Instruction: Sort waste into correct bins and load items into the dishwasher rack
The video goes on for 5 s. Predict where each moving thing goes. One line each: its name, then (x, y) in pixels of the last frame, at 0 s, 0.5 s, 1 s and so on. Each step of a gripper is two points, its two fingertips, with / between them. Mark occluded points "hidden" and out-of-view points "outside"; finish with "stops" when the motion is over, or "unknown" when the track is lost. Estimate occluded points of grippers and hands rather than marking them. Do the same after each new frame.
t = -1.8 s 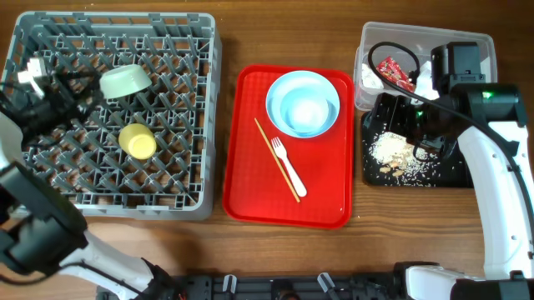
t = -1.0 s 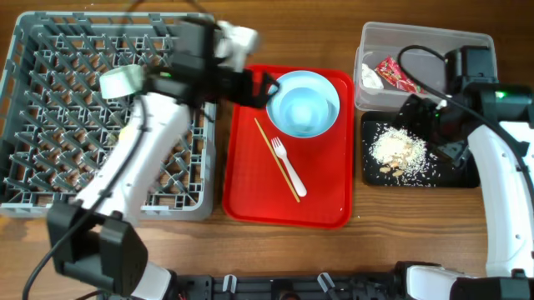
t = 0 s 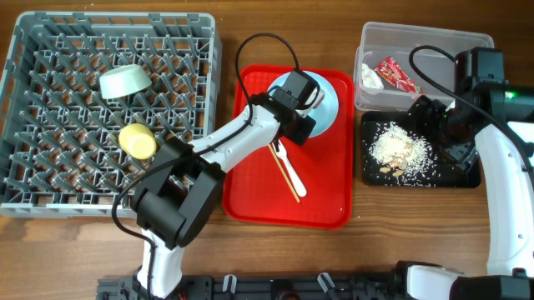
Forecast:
light blue bowl: (305, 109) (271, 86) (237, 63) (200, 53) (175, 65) (164, 77) (158, 87) stops
light blue plate: (303, 103) (297, 104) (292, 105) stops
robot's left gripper: (296, 124)/(305, 129) (300, 123)/(300, 123) (279, 75)/(279, 75) (200, 51)/(200, 51) (177, 62)/(177, 62) (149, 71)/(152, 63) (117, 74)/(119, 60) (156, 96)/(182, 79) (247, 118)/(286, 119) (256, 160)/(293, 154) (250, 171)/(285, 165)

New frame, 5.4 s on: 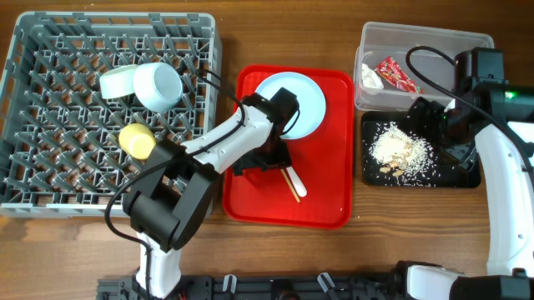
wooden chopstick: (277, 160) (279, 160) (280, 161) (277, 162) (268, 164) (261, 165) (258, 162) (227, 117) (199, 93) (197, 109) (194, 116)
robot's left gripper: (243, 173)/(277, 168) (253, 173)/(285, 168) (254, 170)/(286, 164) (259, 172)/(293, 168) (260, 179)/(280, 176) (260, 179)/(271, 177) (264, 176)/(264, 176) (241, 128)/(241, 128) (196, 108)/(196, 108) (192, 111)/(203, 113) (208, 109)/(225, 110)

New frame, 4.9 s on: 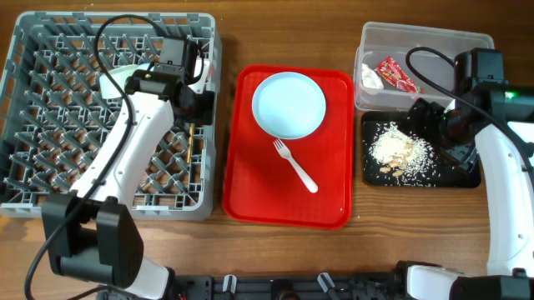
white plastic fork: (295, 166) (295, 166) (295, 166) (293, 168) (288, 172) (283, 176) (249, 142) (196, 117) (194, 122) (201, 128) (201, 128)
robot's left gripper: (196, 109)/(214, 112) (270, 126)/(287, 126) (281, 159)/(306, 156) (274, 162)/(297, 158) (278, 165)/(283, 164) (279, 167)/(279, 167) (253, 125)/(253, 125) (185, 90)/(185, 90) (178, 92)/(201, 100) (195, 91)/(223, 102) (297, 104)/(319, 127)

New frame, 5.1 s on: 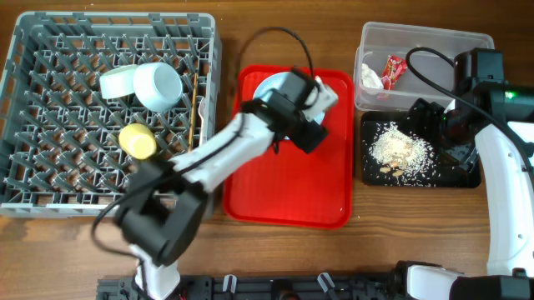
light blue plate: (289, 105) (289, 107) (270, 118) (268, 97) (219, 67) (203, 74) (203, 88) stops
robot's left gripper: (301, 112)/(323, 136) (295, 141)/(301, 148) (298, 144)/(298, 144) (300, 108)/(301, 108) (228, 64)/(228, 64) (203, 64)/(203, 64) (175, 71)/(199, 62) (145, 117)/(182, 98) (140, 148)/(180, 130) (155, 161)/(199, 156) (151, 163)/(196, 159)
robot's right gripper: (406, 131)/(447, 157) (406, 131)/(447, 157) (406, 131)/(447, 157) (406, 131)/(447, 157) (406, 131)/(447, 157) (406, 131)/(447, 157) (405, 131)/(447, 156) (362, 86)/(402, 96) (359, 115)/(400, 126) (383, 140)/(428, 150) (383, 141)/(427, 151)

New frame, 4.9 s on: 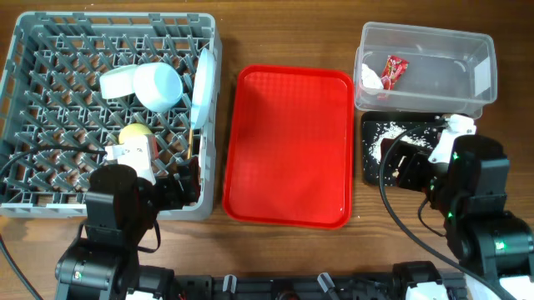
robot's left gripper: (151, 163)/(196, 159) (151, 163)/(196, 159) (151, 163)/(196, 159) (151, 163)/(196, 160) (151, 163)/(196, 159) (151, 163)/(196, 159) (151, 163)/(196, 159) (137, 162)/(180, 156) (147, 158)/(189, 160) stops
robot's right gripper: (384, 141)/(429, 152) (377, 141)/(421, 152) (404, 145)/(455, 147) (391, 146)/(440, 139) (372, 155)/(416, 151) stops

